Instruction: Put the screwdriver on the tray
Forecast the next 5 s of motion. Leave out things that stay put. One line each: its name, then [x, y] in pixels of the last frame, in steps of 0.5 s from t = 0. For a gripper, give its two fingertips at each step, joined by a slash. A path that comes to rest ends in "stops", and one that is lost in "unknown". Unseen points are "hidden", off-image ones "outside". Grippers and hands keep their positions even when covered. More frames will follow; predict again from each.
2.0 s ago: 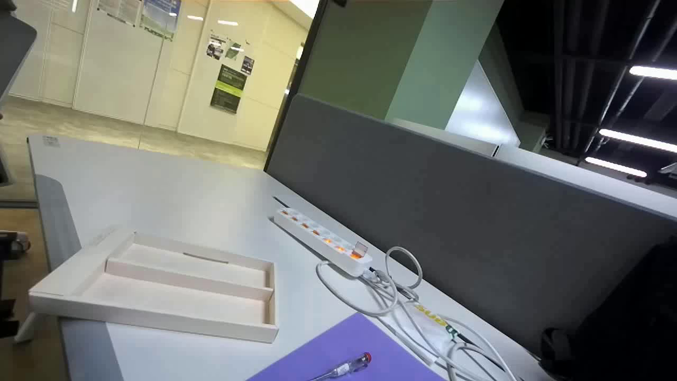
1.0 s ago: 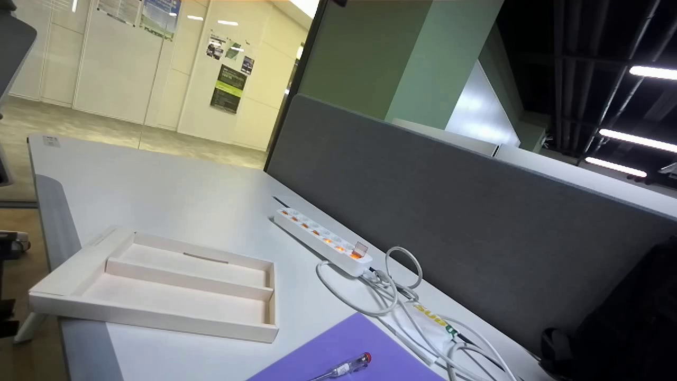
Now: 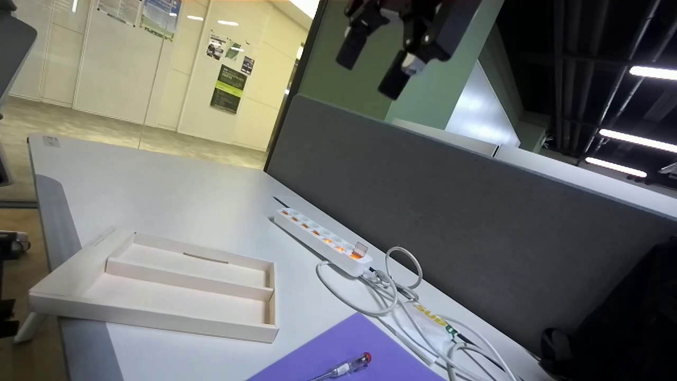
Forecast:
clear screwdriver with red cap: [343, 369] [343, 369] [343, 369] [343, 369] [343, 369] [343, 369] [343, 369] [343, 369] [343, 369] [337, 364] [328, 356]
gripper: [388, 93]/[346, 66] [398, 189]/[359, 147] [431, 224]/[383, 180] [464, 269]/[406, 232] [463, 280]/[405, 242] [464, 321]/[407, 276] outside/[378, 334] outside/[347, 343] outside/[333, 349] [356, 375]/[344, 362] [356, 373]/[349, 364]

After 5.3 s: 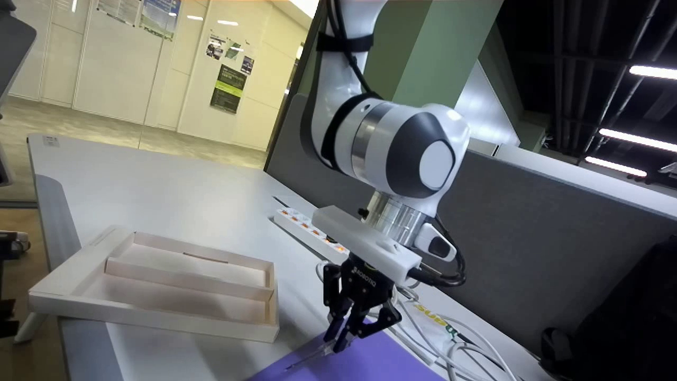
clear screwdriver with red cap: [323, 351] [309, 296] [294, 285] [278, 286] [283, 290] [297, 296] [312, 302] [314, 303] [314, 303] [315, 301] [310, 280]
gripper: [338, 350]/[331, 343] [322, 286]/[314, 280] [296, 295]/[291, 290] [285, 289]/[281, 284] [279, 297]/[268, 278] [290, 305]/[272, 272] [326, 308]/[308, 274] [339, 322]/[323, 286] [333, 329]/[320, 294] [329, 320]/[323, 300] [320, 306]/[317, 299]

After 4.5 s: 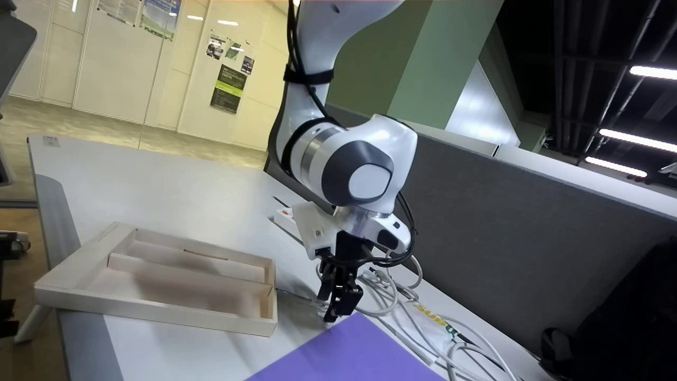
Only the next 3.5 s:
clear screwdriver with red cap: [315, 303] [311, 281] [303, 264] [277, 271] [251, 279] [231, 288] [235, 297] [240, 306]
cream divided tray: [164, 279] [164, 279] [164, 279] [164, 279] [164, 279] [165, 280] [173, 283] [180, 286]
gripper: [330, 321]/[322, 300] [321, 307]/[318, 300] [321, 266]/[317, 260] [302, 260]/[296, 254] [267, 286]/[263, 279] [245, 295]/[241, 289] [256, 296]/[253, 290] [263, 311]/[257, 296]

